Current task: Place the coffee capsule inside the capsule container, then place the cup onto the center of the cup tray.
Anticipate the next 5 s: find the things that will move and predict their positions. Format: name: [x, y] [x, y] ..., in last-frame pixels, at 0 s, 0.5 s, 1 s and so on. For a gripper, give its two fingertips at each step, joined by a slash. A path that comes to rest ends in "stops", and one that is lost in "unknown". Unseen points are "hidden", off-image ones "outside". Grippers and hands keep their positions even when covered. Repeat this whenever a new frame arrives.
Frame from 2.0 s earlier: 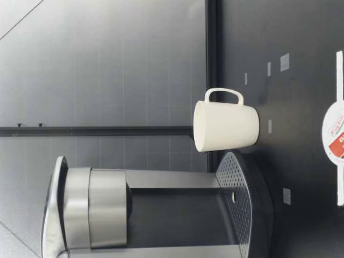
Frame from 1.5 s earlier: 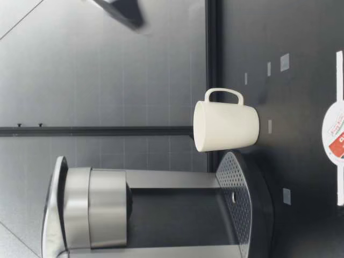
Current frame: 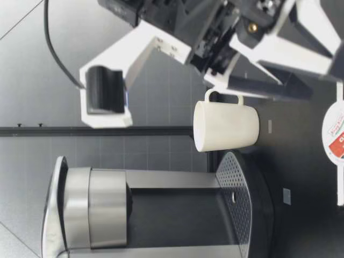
white coffee capsule: [338, 133] [338, 133] [338, 133] [338, 134] [320, 130] [236, 94] [220, 42] [188, 10] [183, 5] [186, 5] [187, 6]
left gripper: outside outside outside outside outside [51, 218]/[49, 220] [69, 181]/[66, 181] [80, 165]/[77, 167] [78, 165]/[75, 167] [73, 168]/[70, 169] [67, 169]/[64, 170]
right gripper: [343, 73]/[311, 94] [343, 105]/[326, 119] [343, 118]/[335, 131] [343, 130]/[342, 141] [323, 131]/[321, 139] [226, 100]/[218, 102] [211, 44]/[204, 51] [181, 7]/[174, 8] [172, 0]/[165, 0] [171, 0]/[163, 1] [171, 0]/[162, 2]

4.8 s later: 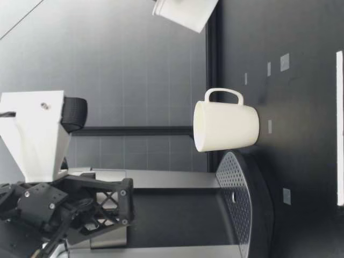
white coffee capsule: [188, 5] [185, 8] [187, 12] [187, 13] [182, 16] [154, 32] [38, 90] [17, 143] [39, 166] [50, 173] [61, 180]
silver coffee machine lid with handle: [66, 208] [64, 208] [47, 210] [43, 211] [32, 213] [26, 216] stops
left gripper: [70, 170]/[67, 171] [62, 168]/[59, 169] [11, 189]/[9, 191] [5, 193]/[3, 196] outside outside outside outside outside outside outside
right gripper: [171, 0]/[162, 1] [171, 0]/[162, 4] [174, 3]/[166, 9] [175, 4]/[166, 11] [171, 7]/[162, 13] [142, 21]/[135, 25] [27, 86]/[32, 84] [5, 147]/[15, 141] [30, 176]/[38, 166] [44, 183]/[49, 172] [59, 192]/[62, 178]

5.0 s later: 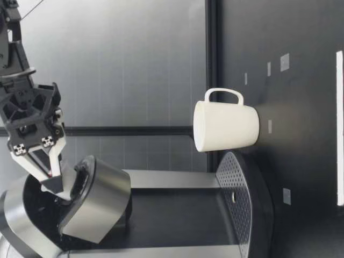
white coffee capsule: [61, 180] [64, 182] [71, 185] [71, 185] [71, 185] [71, 185] hidden hidden hidden hidden hidden
silver coffee machine lid with handle: [25, 216] [25, 216] [25, 216] [25, 216] [25, 216] [29, 215] [38, 213] [48, 211] [58, 209] [66, 208] [66, 208]
left gripper: outside outside outside outside outside outside outside [6, 235]/[8, 238] [16, 211]/[19, 214] [39, 199]/[42, 202] outside
right gripper: [59, 192]/[62, 178] [56, 193]/[61, 173] [49, 196]/[58, 187] [27, 174]/[35, 165] [0, 119]/[3, 112] [0, 79]/[0, 75] [0, 82]/[1, 77] [0, 82]/[1, 77] [0, 77]/[0, 71] [4, 83]/[6, 78] [24, 90]/[32, 84]

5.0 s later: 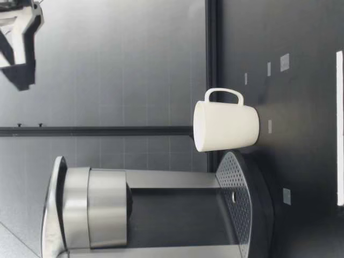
cream mug: [225, 124] [225, 124] [225, 124] [225, 124] [225, 124] [225, 124] [225, 124] [223, 127] [211, 142] [199, 158] [194, 170]
right gripper: [24, 90]/[32, 84] [74, 82]/[77, 78] [126, 85]/[128, 82] [174, 93]/[175, 90] [195, 95]/[196, 92] [209, 96]/[209, 93] [217, 98]/[216, 96] [217, 103]/[215, 100] [205, 118]/[204, 115] [193, 132]/[192, 130] [187, 145]/[187, 142]

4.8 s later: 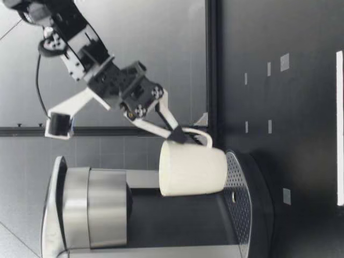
cream mug: [192, 167] [196, 174] [200, 182] [202, 188] [206, 189] stops
left gripper: outside outside outside outside outside outside outside outside [40, 204]/[41, 207] [35, 202]/[36, 204] [29, 199]/[31, 202]
right gripper: [185, 141]/[185, 139] [190, 149]/[189, 147] [194, 157]/[193, 155] [196, 164]/[195, 161] [192, 163]/[189, 154] [165, 135]/[164, 130] [154, 127]/[153, 123] [143, 119]/[143, 115] [135, 112]/[134, 110] stops

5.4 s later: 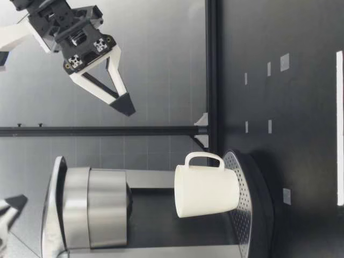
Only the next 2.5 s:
left gripper: [25, 197]/[26, 199] [39, 191]/[41, 194] [43, 190]/[44, 193] [45, 189]/[46, 191] [15, 190]/[16, 192] outside
right gripper: [132, 114]/[132, 111] [131, 115]/[131, 112] [133, 114]/[132, 111] [135, 113]/[134, 110] [134, 115]/[134, 112] [118, 109]/[118, 105]

